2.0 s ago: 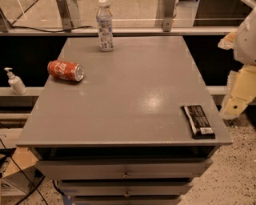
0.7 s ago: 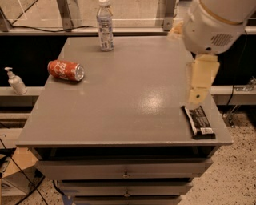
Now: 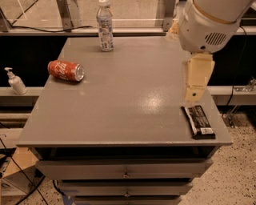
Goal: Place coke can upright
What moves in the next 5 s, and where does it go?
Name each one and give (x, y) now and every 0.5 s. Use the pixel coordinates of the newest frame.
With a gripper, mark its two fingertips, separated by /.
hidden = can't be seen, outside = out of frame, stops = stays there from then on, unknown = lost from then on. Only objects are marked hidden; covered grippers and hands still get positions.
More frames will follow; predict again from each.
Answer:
robot gripper with yellow fingers: (190, 104)/(168, 37) (161, 99)/(140, 36) (126, 95)/(103, 36) (99, 93)/(76, 36) (94, 93)/(74, 38) (79, 89)/(58, 38) (63, 86)/(43, 39) (57, 84)/(43, 42) (57, 85)/(48, 45) (64, 90)/(57, 53) (68, 91)/(62, 58)

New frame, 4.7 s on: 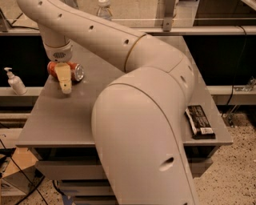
red coke can: (66, 71) (66, 73) (63, 70) (60, 65) (60, 58) (64, 54) (68, 51) (73, 55) (83, 58) (93, 61) (100, 62)
robot gripper with yellow fingers: (67, 92)/(60, 55) (69, 91)/(63, 59) (66, 84)/(62, 60) (63, 76)/(60, 57) (62, 69)/(60, 48) (65, 66)/(63, 44) (67, 62)/(67, 40) (71, 66)/(72, 43) (80, 68)/(84, 47) (88, 70)/(95, 50) (94, 70)/(104, 52)

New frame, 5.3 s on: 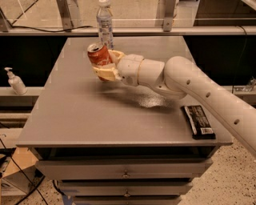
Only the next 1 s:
red coke can: (101, 62) (102, 65) (102, 72)
robot gripper with yellow fingers: (94, 70)/(105, 52) (94, 73)/(106, 55) (92, 79)/(106, 61)

